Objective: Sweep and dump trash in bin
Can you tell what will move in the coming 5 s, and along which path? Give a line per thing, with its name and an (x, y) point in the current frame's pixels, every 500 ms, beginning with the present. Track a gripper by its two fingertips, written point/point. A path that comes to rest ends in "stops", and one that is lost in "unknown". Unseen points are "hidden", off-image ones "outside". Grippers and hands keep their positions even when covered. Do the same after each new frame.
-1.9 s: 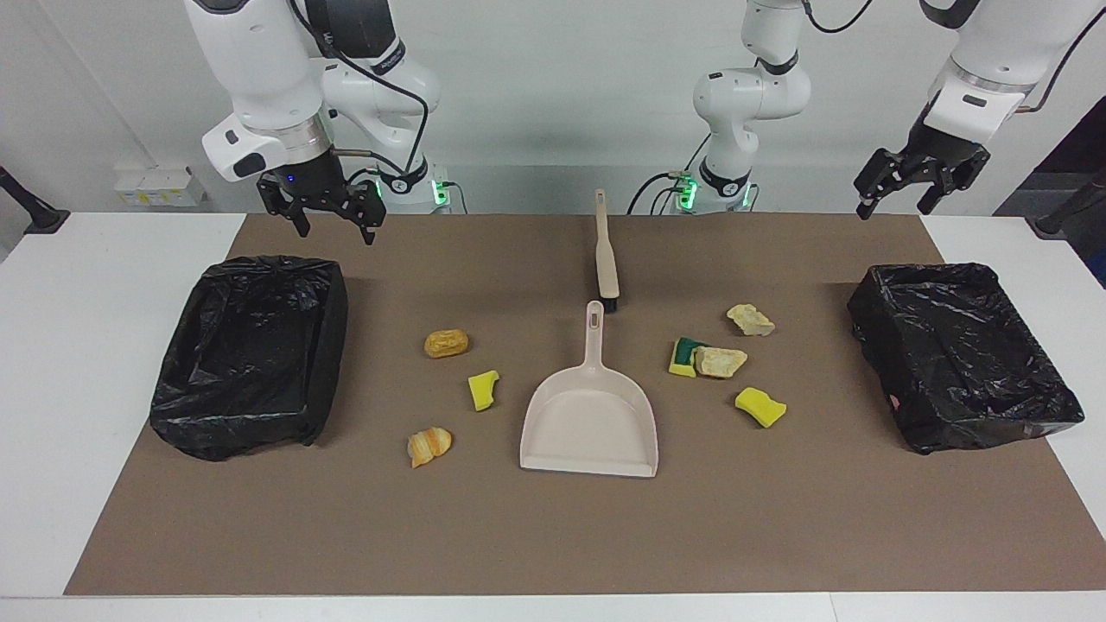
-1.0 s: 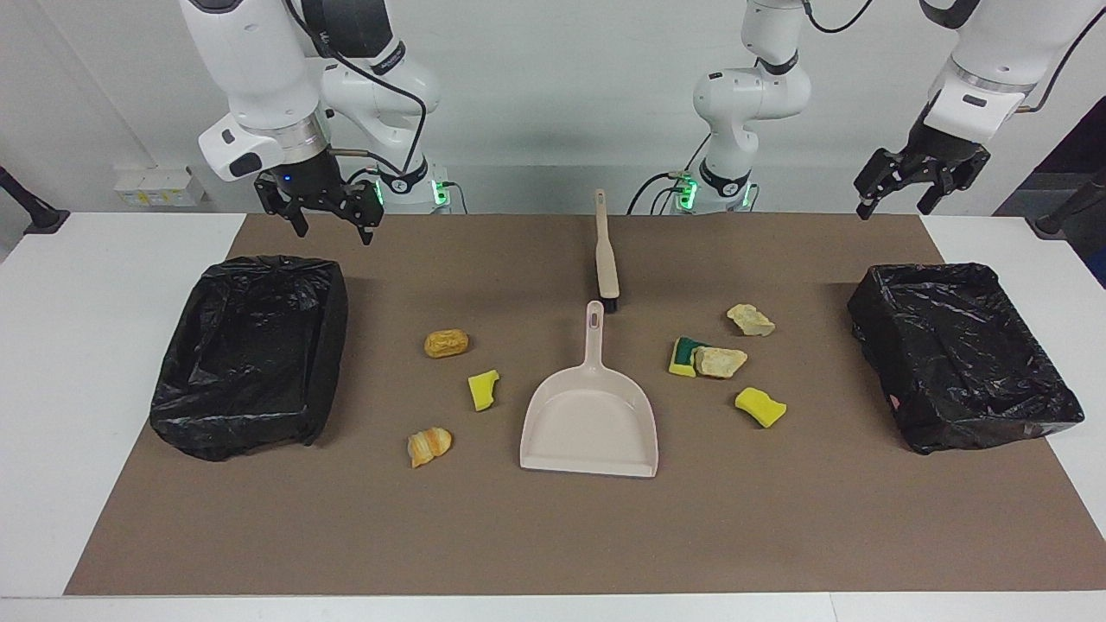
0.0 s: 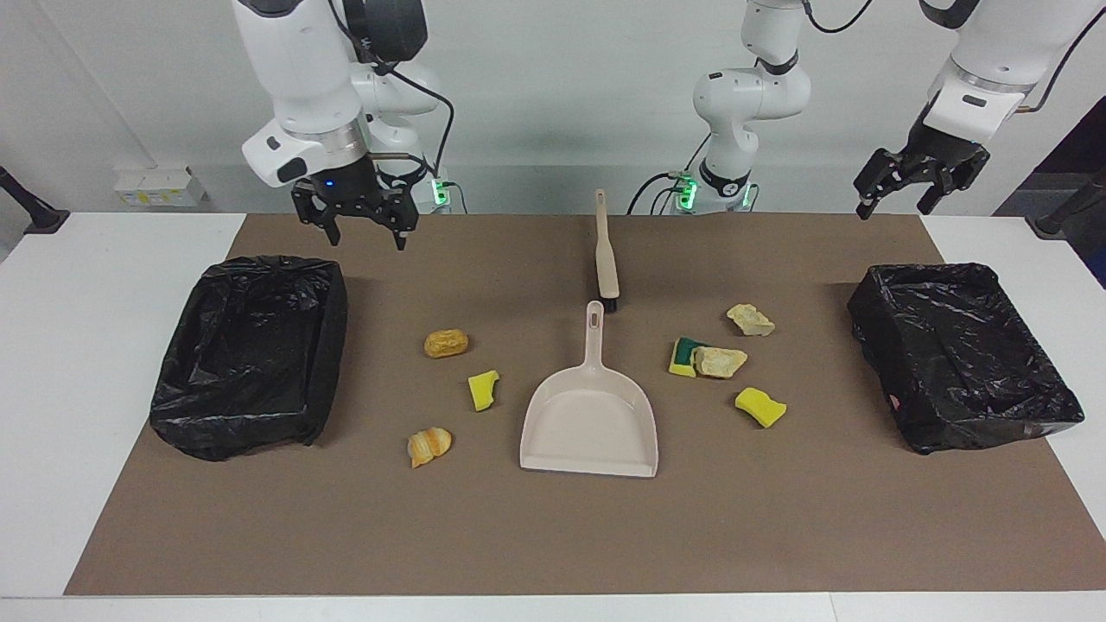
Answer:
beige dustpan: (589, 415) (589, 415) (589, 415) (589, 415) (583, 419) (582, 424) (573, 416) (545, 410) (546, 401) (573, 396) (580, 395)
robot's left gripper: (866, 214)/(922, 209) (858, 213)/(914, 208) (822, 211)/(877, 208) (811, 215)/(864, 213) (809, 215)/(863, 213) (740, 219)/(793, 218) (618, 198)/(665, 199) (581, 220)/(622, 220) (577, 216)/(616, 215) (578, 222)/(614, 220) (594, 222)/(605, 221)
robot's right gripper: (340, 242)/(401, 246) (489, 293)/(542, 301) (562, 320)/(611, 329) (577, 347)/(622, 354) (589, 355)/(605, 357) (567, 363)/(584, 362) (523, 355)/(538, 347) (477, 377)/(487, 365) (483, 387)/(487, 372) (513, 391)/(514, 376) (525, 392)/(525, 377)

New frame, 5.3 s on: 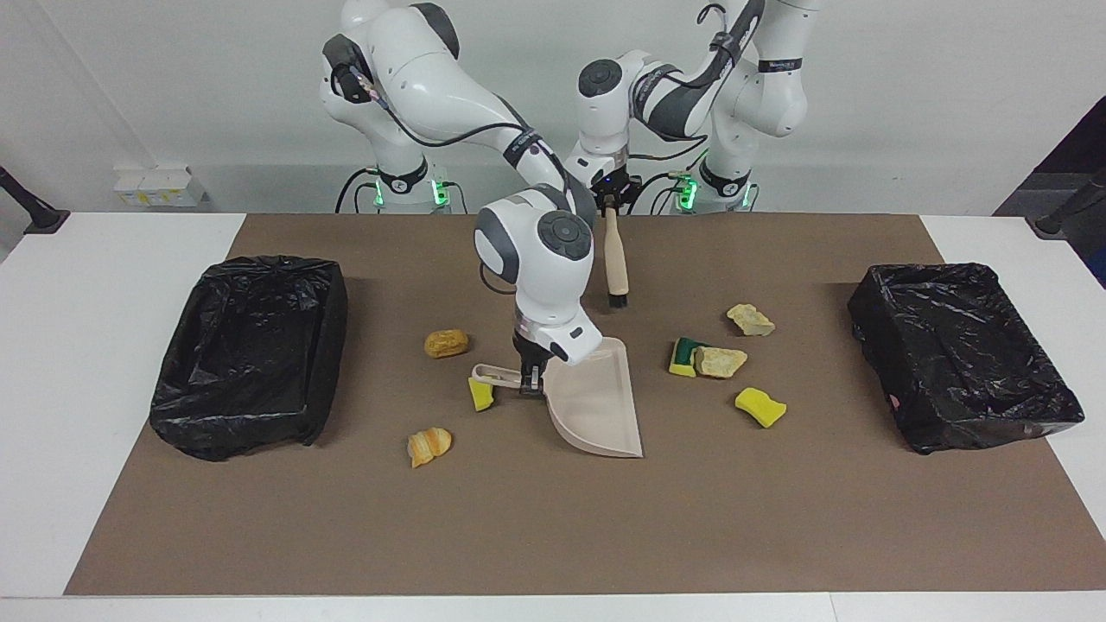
beige hand brush with black bristles: (615, 256) (713, 266) (787, 287) (784, 304) (734, 324) (689, 342) (671, 359) (699, 364) (750, 363) (780, 370) (729, 364)
green and yellow sponge: (686, 356) (686, 356) (686, 356) (686, 356) (670, 357) (630, 368) (599, 384) (589, 387) stops
larger pale crumpled scrap: (721, 361) (721, 361) (721, 361) (721, 361) (705, 364) (663, 377) (630, 389) (622, 389) stops
smaller pale crumpled scrap: (750, 320) (750, 320) (750, 320) (740, 321) (705, 329) (658, 344) (631, 358) stops
yellow sponge piece: (760, 406) (760, 406) (760, 406) (760, 406) (760, 406) (760, 406) (760, 406) (760, 406) (759, 406) (757, 407) (710, 401)
robot's left gripper: (604, 213)/(616, 212) (686, 219)/(698, 216) (770, 244)/(780, 239) (751, 265)/(762, 261) (703, 279)/(714, 278) (657, 296)/(668, 295) (626, 317)/(636, 315) (654, 314)/(663, 311) (751, 303)/(763, 302) (762, 320)/(774, 320) (701, 321)/(713, 320)

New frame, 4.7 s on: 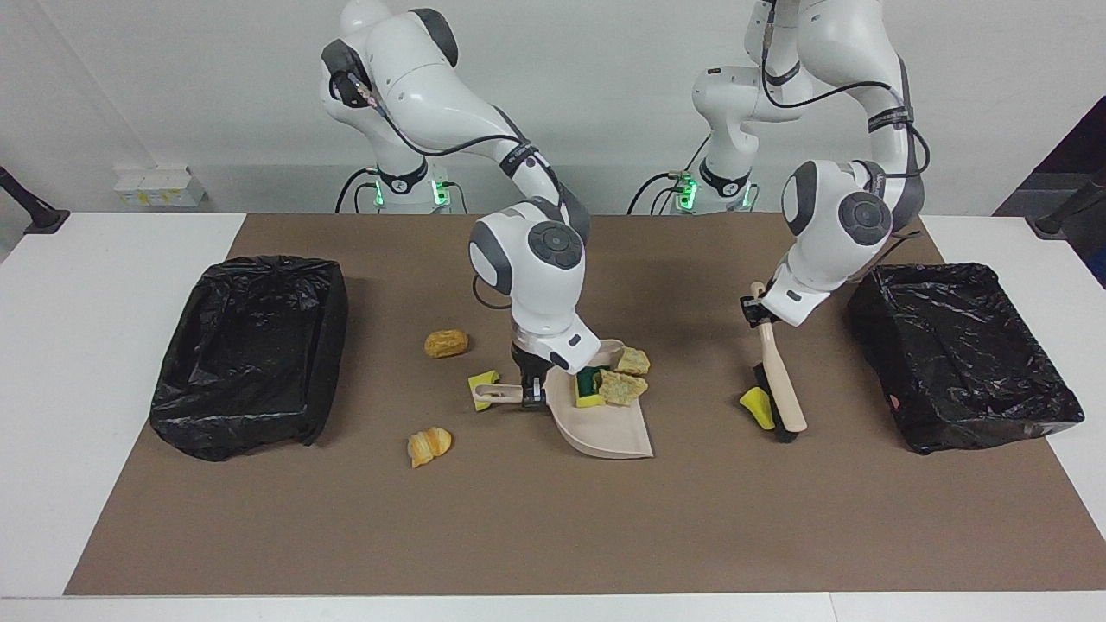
beige dustpan: (589, 399) (589, 399) (589, 399) (589, 399) (587, 400) (581, 404) (576, 407) (577, 408) (570, 402) (565, 400) (561, 400)
beige hand brush with black bristles: (776, 373) (702, 359) (649, 349) (633, 348) (641, 343) (656, 339) (687, 343) (704, 376) (674, 378) (628, 369) (621, 364)
green and yellow sponge: (589, 387) (585, 387) (571, 389) (563, 392) (563, 395) (561, 399) (557, 404) (558, 404) (549, 398) (542, 390) (538, 387)
larger pale crumpled scrap: (622, 389) (616, 386) (599, 385) (586, 391) (590, 397) (590, 404) (588, 409) (589, 408) (581, 402) (568, 404) (564, 406)
smaller pale crumpled scrap: (631, 361) (630, 360) (613, 359) (600, 361) (603, 362) (601, 366) (595, 371) (594, 370) (588, 364) (580, 364) (578, 365)
yellow sponge piece: (757, 408) (683, 397) (633, 392) (620, 394) (627, 394) (643, 405) (653, 417) (655, 417) (640, 411) (608, 420) (597, 427)
robot's left gripper: (754, 323)/(766, 323) (675, 315)/(686, 314) (625, 299)/(637, 298) (608, 301)/(619, 301) (620, 293)/(631, 292) (629, 288)/(641, 287) (646, 285)/(658, 284) (688, 328)/(699, 327) (652, 330)/(664, 330) (602, 319)/(614, 318) (597, 317)/(608, 316)
robot's right gripper: (527, 406)/(526, 391) (526, 407)/(525, 393) (526, 407)/(525, 393) (526, 408)/(524, 393) (525, 410)/(523, 395) (521, 414)/(520, 399) (511, 418)/(510, 403) (513, 420)/(512, 406) (507, 415)/(505, 400) stops

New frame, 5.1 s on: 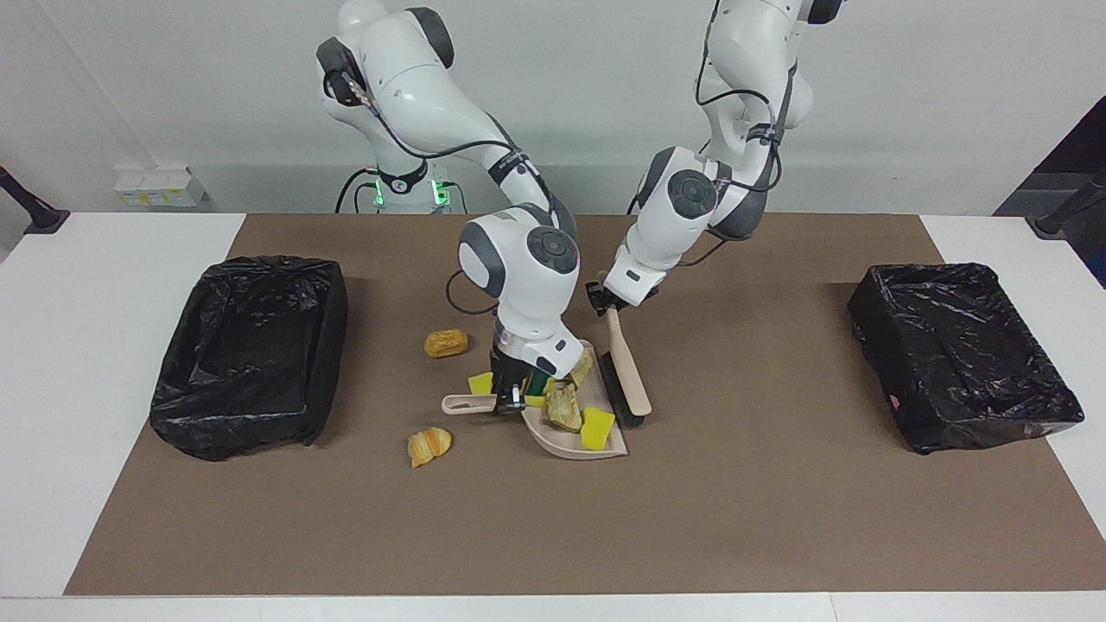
beige dustpan: (560, 401) (558, 401) (555, 404) (463, 387) (344, 339) (269, 313) (228, 303) (211, 313) (216, 307) (205, 303) (202, 308)
beige hand brush with black bristles: (622, 363) (624, 359) (649, 353) (632, 297) (617, 280) stops
green and yellow sponge: (537, 387) (536, 389) (533, 392) (453, 366) (341, 318) (270, 293) (226, 284) (215, 295) (248, 294) (241, 292) (243, 302)
larger pale crumpled scrap: (563, 406) (560, 408) (558, 409) (468, 389) (349, 339) (273, 313) (237, 305) (229, 320) (280, 331) (285, 338) (285, 339)
smaller pale crumpled scrap: (577, 365) (575, 365) (575, 366) (502, 349) (395, 305) (321, 286) (281, 283) (267, 296) (311, 303) stops
yellow sponge piece: (596, 428) (593, 430) (591, 433) (496, 421) (367, 374) (280, 346) (249, 338) (241, 354) (280, 365) (277, 370) (273, 373)
robot's left gripper: (599, 313)/(611, 312) (615, 308)/(627, 307) (626, 262)/(639, 262) (605, 240)/(617, 239) (601, 242)/(612, 242) (601, 248)/(612, 247) (594, 247)/(621, 246) (590, 249)/(630, 246) (636, 291)/(676, 282) (733, 306)/(774, 299) (809, 278)/(855, 274)
robot's right gripper: (498, 414)/(496, 399) (494, 415)/(492, 401) (446, 416)/(448, 401) (317, 358)/(325, 342) (220, 308)/(231, 294) (171, 285)/(181, 272) (125, 281)/(134, 269) (155, 282)/(163, 268) (143, 271)/(149, 257) (143, 258)/(148, 243) (162, 282)/(165, 267)

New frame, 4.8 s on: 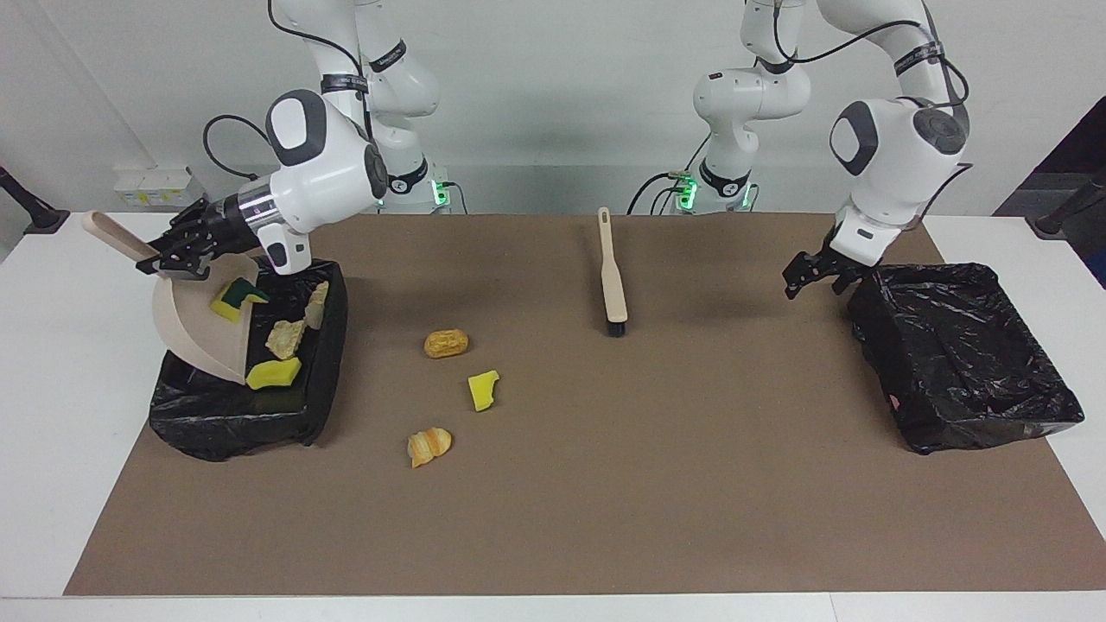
beige dustpan: (199, 306) (209, 311) (215, 307) (213, 294) (209, 290) (256, 302) (331, 321) (385, 332) (422, 338) (433, 335) (432, 334)
green and yellow sponge: (237, 299) (255, 308) (275, 315) (287, 318) (287, 318) hidden (287, 318) stops
robot's left gripper: (794, 293)/(837, 289) (833, 243)/(884, 240) (864, 229)/(920, 225) (858, 233)/(914, 229) (856, 219)/(913, 215) stops
robot's right gripper: (146, 271)/(149, 255) (167, 277)/(170, 261) (172, 270)/(175, 254) (171, 246)/(176, 231) (148, 234)/(159, 221) (184, 238)/(200, 229) (271, 263)/(290, 257) (357, 274)/(376, 270) (389, 272)/(408, 268) (397, 270)/(416, 266) (397, 267)/(416, 264)

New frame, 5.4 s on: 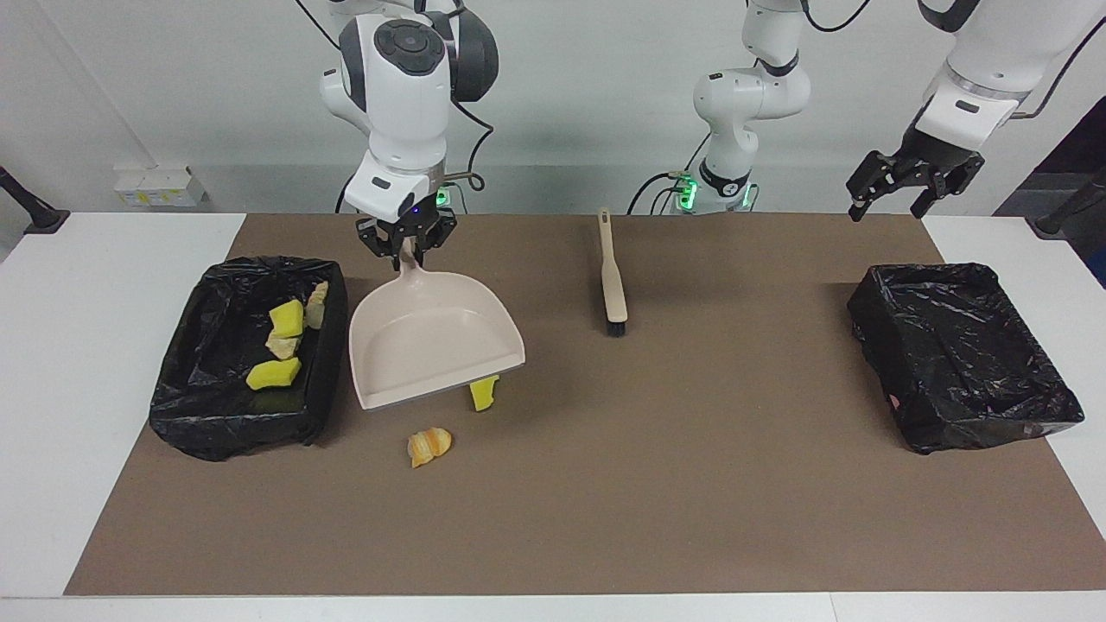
beige dustpan: (430, 333) (429, 333) (429, 333) (483, 339) (542, 379) (560, 395) (562, 397) (579, 389) (581, 388) (574, 395) (563, 406)
robot's right gripper: (395, 267)/(414, 264) (395, 267)/(414, 264) (396, 267)/(415, 264) (448, 274)/(466, 270) (512, 319)/(530, 315) (526, 332)/(544, 328) (528, 332)/(545, 328) (545, 323)/(562, 320) (546, 323)/(563, 319) (543, 326)/(560, 323) (543, 350)/(561, 350)

